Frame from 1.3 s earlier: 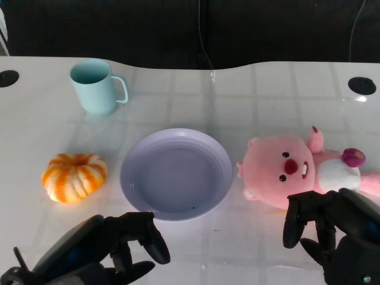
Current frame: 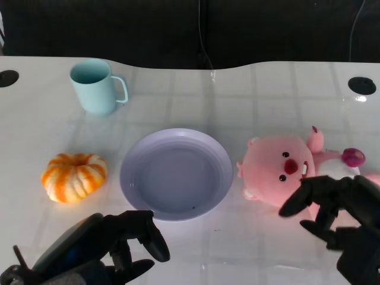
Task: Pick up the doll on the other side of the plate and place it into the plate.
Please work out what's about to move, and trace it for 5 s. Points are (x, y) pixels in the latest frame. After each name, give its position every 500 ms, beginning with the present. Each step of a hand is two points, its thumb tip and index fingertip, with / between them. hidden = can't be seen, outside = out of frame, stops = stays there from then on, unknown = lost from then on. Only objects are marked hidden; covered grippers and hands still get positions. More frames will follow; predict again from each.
pink plush doll: (303, 173) (303, 173) (303, 173) (303, 172) (302, 169) (300, 164) (299, 159) (301, 159) (303, 150) (268, 140) (225, 129)
left robot hand: (153, 262)/(166, 259) (153, 262)/(166, 259) (153, 263)/(166, 261) (153, 264)/(166, 262) (153, 264)/(166, 261) (153, 265)/(167, 262) (155, 266)/(169, 264) (154, 271)/(169, 270) (152, 273)/(168, 272) (156, 276)/(171, 274) (161, 279)/(176, 276)
right robot hand: (301, 223)/(281, 214) (316, 216)/(301, 170) (325, 207)/(315, 143) (328, 198)/(321, 142) (327, 195)/(318, 147) (323, 187)/(312, 147) (321, 180)/(309, 144) (323, 180)/(313, 144) (326, 174)/(313, 133) (294, 160)/(279, 117) (252, 144)/(236, 101)

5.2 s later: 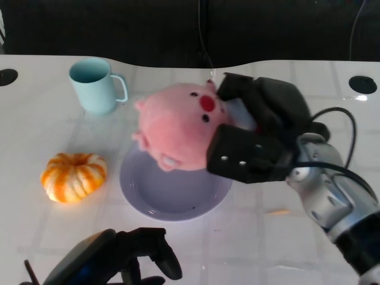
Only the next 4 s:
pink plush doll: (207, 125) (173, 160) (163, 156) (168, 162) stops
left robot hand: (163, 280)/(178, 277) (172, 282)/(187, 283) (170, 281)/(185, 283) (168, 279)/(184, 282) (167, 276)/(183, 277) (163, 272)/(178, 272) (156, 269)/(171, 268) stops
right robot hand: (236, 138)/(219, 95) (200, 162)/(180, 128) (198, 167)/(173, 125) (200, 171)/(177, 109) (227, 193)/(204, 125) (260, 213)/(238, 177) (293, 238)/(276, 239) (302, 247)/(287, 254) (302, 250)/(287, 256)

